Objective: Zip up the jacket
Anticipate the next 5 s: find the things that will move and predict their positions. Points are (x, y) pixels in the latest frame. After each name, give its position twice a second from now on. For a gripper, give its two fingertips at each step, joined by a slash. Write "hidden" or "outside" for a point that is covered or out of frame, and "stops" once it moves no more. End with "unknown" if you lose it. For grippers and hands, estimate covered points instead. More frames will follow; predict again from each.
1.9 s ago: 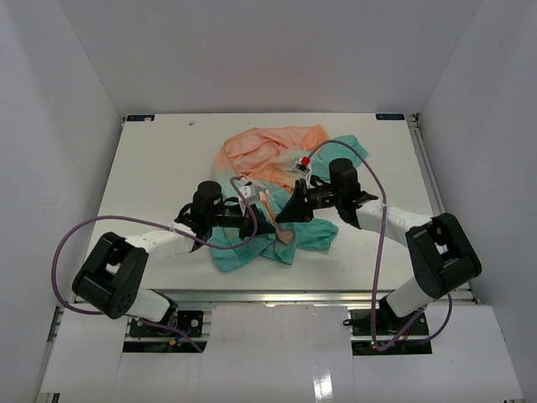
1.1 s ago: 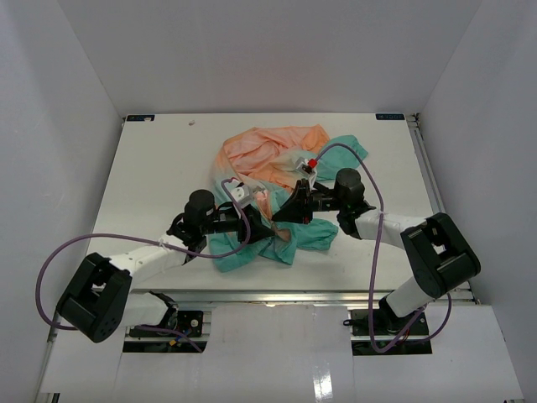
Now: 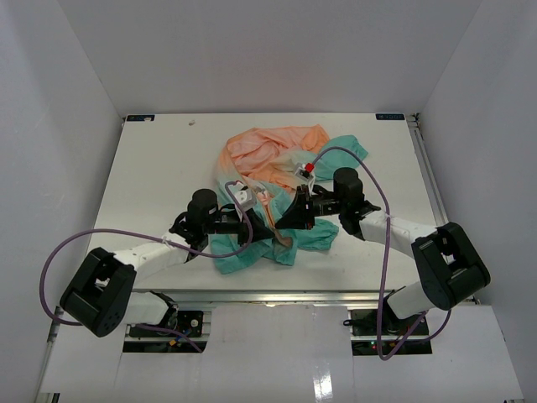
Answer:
robot's right gripper: (275, 224)/(275, 224) (276, 221)/(276, 221) (275, 215)/(277, 211) (278, 211)/(285, 202) (287, 233)/(291, 214) (275, 244)/(277, 225) (272, 242)/(274, 227) (271, 245)/(273, 231) (271, 241)/(272, 230) (271, 236)/(271, 230) (271, 234)/(271, 231)

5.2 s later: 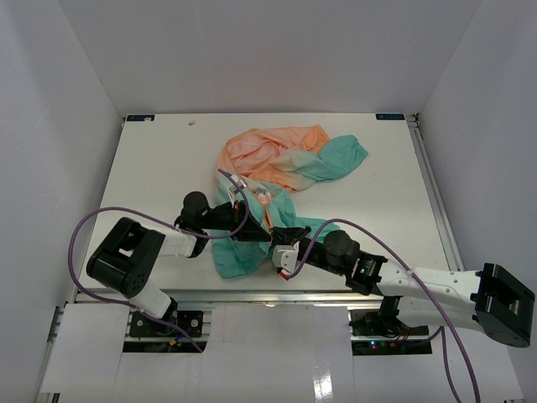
robot's left gripper: (272, 238)/(272, 238) (271, 239)/(271, 239) (271, 238)/(271, 238) (271, 235)/(271, 235) (271, 232)/(271, 232) (266, 249)/(266, 249) (254, 249)/(254, 249) (231, 201)/(231, 201) (202, 171)/(202, 171) (182, 163)/(183, 163) (173, 162)/(173, 162)
robot's right gripper: (271, 232)/(271, 229) (270, 231)/(271, 229) (268, 229)/(268, 229) (267, 218)/(267, 218) (264, 205)/(264, 205) (267, 183)/(267, 183) (286, 155)/(286, 155) (314, 142)/(314, 142) (319, 134)/(319, 134) (318, 134)/(318, 134) (337, 134)/(337, 134)

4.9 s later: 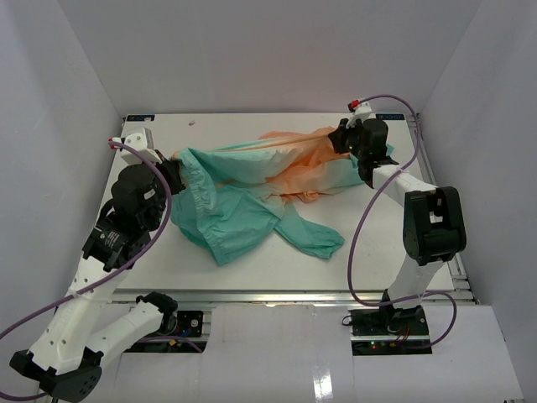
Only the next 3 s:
orange and teal jacket: (265, 190) (268, 188) (279, 189) (290, 191) stops
robot's left gripper: (173, 162)/(173, 162) (177, 163)/(178, 163) (192, 163)/(192, 162) (190, 163)/(213, 158) (249, 172)/(273, 178) (244, 193)/(265, 207) (243, 199)/(264, 215)
robot's right gripper: (331, 134)/(331, 134) (367, 142)/(367, 142) (396, 148)/(396, 148) (372, 144)/(395, 153) (330, 154)/(357, 154) (332, 201)/(357, 196) (335, 200)/(360, 194)

